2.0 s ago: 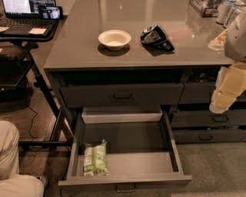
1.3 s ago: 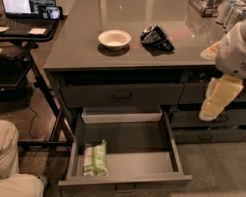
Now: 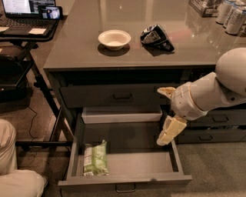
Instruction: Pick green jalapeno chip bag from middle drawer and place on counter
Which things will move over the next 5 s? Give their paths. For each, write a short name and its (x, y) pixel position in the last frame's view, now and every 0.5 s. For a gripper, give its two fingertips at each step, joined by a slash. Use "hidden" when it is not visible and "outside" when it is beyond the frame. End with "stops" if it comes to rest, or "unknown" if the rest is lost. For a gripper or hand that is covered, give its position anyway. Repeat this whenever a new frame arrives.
robot gripper: (160, 144)/(158, 90) (144, 150)/(139, 101) (126, 157)/(119, 111) (119, 161)/(113, 117) (114, 163)/(108, 119) (110, 162)/(105, 122) (108, 161)/(105, 124) (105, 164)/(103, 128) (101, 166)/(101, 132) (100, 168)/(99, 134) (97, 171)/(96, 137)

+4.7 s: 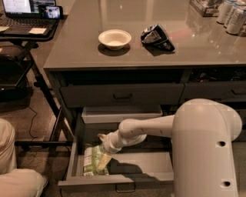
green jalapeno chip bag: (96, 160) (95, 160) (95, 160) (94, 159) (94, 159) (96, 158) (104, 153) (111, 142) (116, 124) (118, 111) (109, 100)
robot gripper: (100, 169)/(98, 135) (96, 171)/(95, 139) (93, 174)/(91, 142) (89, 175)/(89, 146) (88, 173)/(89, 147) (91, 171)/(92, 146) (101, 165)/(100, 140) (109, 155)/(106, 128) (114, 137)/(108, 107) (113, 125)/(110, 93) (105, 114)/(100, 81)

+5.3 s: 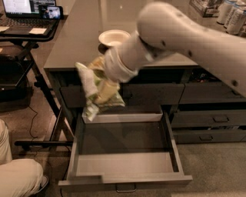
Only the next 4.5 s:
green jalapeno chip bag: (99, 88) (79, 70) (77, 60) (78, 54) (77, 54) (71, 48) (65, 42) (65, 43) stops
robot gripper: (96, 102)/(90, 69) (76, 82)/(70, 51) (72, 69)/(69, 45) (71, 62)/(71, 43) (70, 62)/(71, 43) (64, 56)/(65, 39) (58, 48)/(59, 35) stops

